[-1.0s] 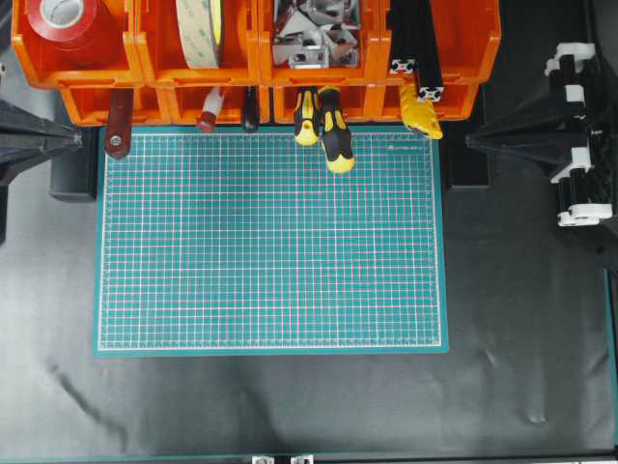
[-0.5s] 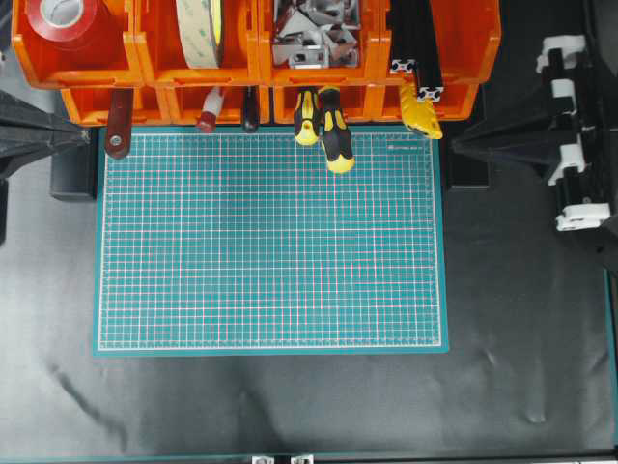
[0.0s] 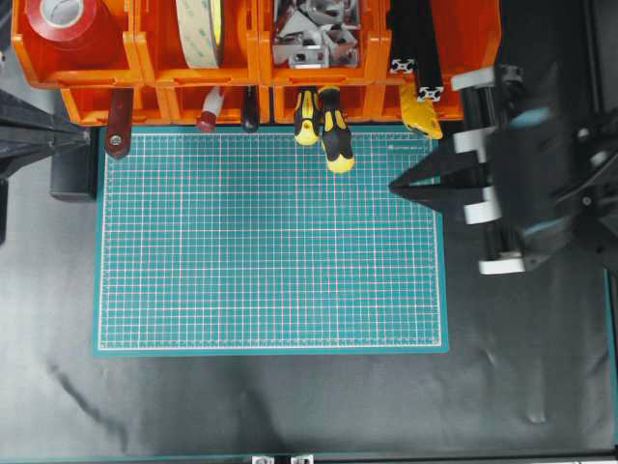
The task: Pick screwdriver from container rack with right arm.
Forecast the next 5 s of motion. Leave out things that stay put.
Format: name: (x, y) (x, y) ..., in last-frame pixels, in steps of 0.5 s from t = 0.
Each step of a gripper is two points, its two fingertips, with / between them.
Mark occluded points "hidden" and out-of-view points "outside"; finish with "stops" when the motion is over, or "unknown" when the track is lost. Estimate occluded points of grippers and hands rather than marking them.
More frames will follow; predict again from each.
large yellow-black screwdriver: (331, 95) (331, 95) (331, 95) (331, 95) (330, 95) (333, 95) (351, 96) (370, 126) (398, 188) (399, 274) (336, 258)
robot's left gripper: (94, 129)/(94, 137) (95, 130)/(95, 138) (97, 131)/(96, 139) (99, 135)/(98, 143) (102, 140)/(102, 148) (102, 140)/(102, 148) (102, 142)/(101, 149) (101, 145)/(101, 153) (99, 145)/(98, 152) (71, 137)/(70, 145) (52, 137)/(51, 146)
robot's right gripper: (398, 191)/(396, 177) (383, 176)/(384, 164) (387, 189)/(389, 174) (358, 209)/(357, 159) (334, 173)/(328, 121) (334, 161)/(334, 125) (347, 154)/(350, 124) (378, 188)/(383, 158) (420, 248)/(427, 224) (429, 357)/(431, 342) (368, 343)/(357, 326)

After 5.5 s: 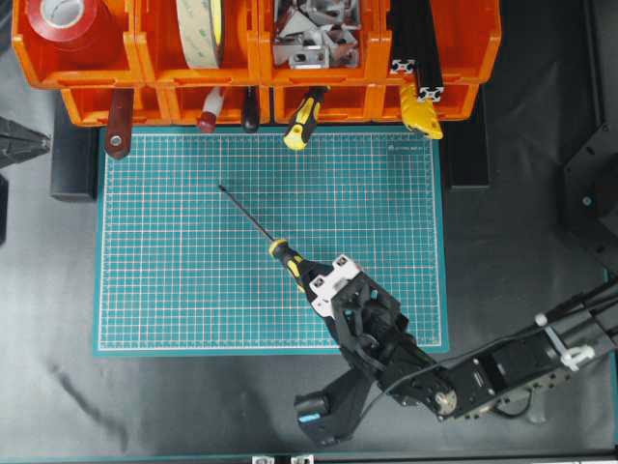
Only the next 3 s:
large yellow-black screwdriver: (272, 242) (284, 238) (299, 233) (315, 227) stops
robot's left gripper: (52, 138)/(51, 146) (53, 138)/(52, 146) (50, 135)/(49, 143) (50, 137)/(49, 145) (52, 140)/(51, 148) (49, 148)/(48, 156) (23, 144)/(22, 152)
robot's right gripper: (314, 289)/(299, 268) (313, 292)/(297, 271) (321, 312)/(294, 273) (323, 340)/(299, 289) (342, 307)/(344, 236) (405, 253)/(422, 178) (462, 207)/(480, 134)

